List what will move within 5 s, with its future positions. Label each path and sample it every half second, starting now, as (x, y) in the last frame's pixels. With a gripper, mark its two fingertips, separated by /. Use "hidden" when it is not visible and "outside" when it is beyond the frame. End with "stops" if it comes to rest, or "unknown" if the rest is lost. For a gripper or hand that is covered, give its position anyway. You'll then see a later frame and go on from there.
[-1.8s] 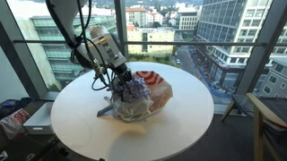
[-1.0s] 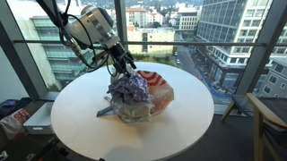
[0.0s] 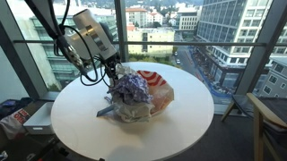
white plastic bag with red print: (142, 95) (142, 95) (141, 94) (141, 92) (138, 89) (133, 83) (131, 81) (129, 81) stops
purple patterned cloth: (130, 90) (130, 90) (130, 89) (131, 88) (132, 87) (130, 84) (127, 82) (126, 81) (125, 80) stops
gripper: (117, 79)/(121, 68) (120, 75)/(121, 68) (116, 75)/(116, 74) (119, 70)/(119, 70) (122, 54)/(122, 54) (120, 38)/(120, 38) (113, 53)/(113, 50) (114, 70)/(118, 60) (108, 85)/(115, 73) (103, 85)/(110, 76) (106, 89)/(113, 81)

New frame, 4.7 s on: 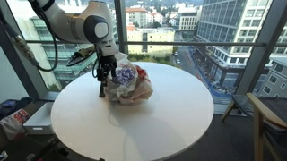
white plastic bag with red print: (127, 81) (127, 81) (127, 81) (127, 81) (127, 81) (127, 81) (130, 83) (131, 80) (131, 76) (133, 77) (135, 81)
purple patterned cloth: (124, 80) (124, 80) (124, 80) (124, 80) (124, 80) (124, 80) (126, 81) (128, 82) (131, 81) (135, 81) (137, 82)
gripper: (106, 86)/(113, 77) (104, 92)/(111, 84) (106, 96)/(112, 88) (111, 93)/(117, 85) (111, 98)/(117, 91) (119, 98)/(122, 96) (129, 87)/(130, 87) (140, 67)/(141, 67) (145, 39)/(146, 39) (145, 47)/(146, 47) (132, 57)/(138, 57)

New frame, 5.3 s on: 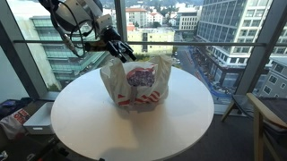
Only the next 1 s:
gripper: (127, 61)/(136, 60) (125, 72)/(133, 67) (122, 72)/(128, 63)

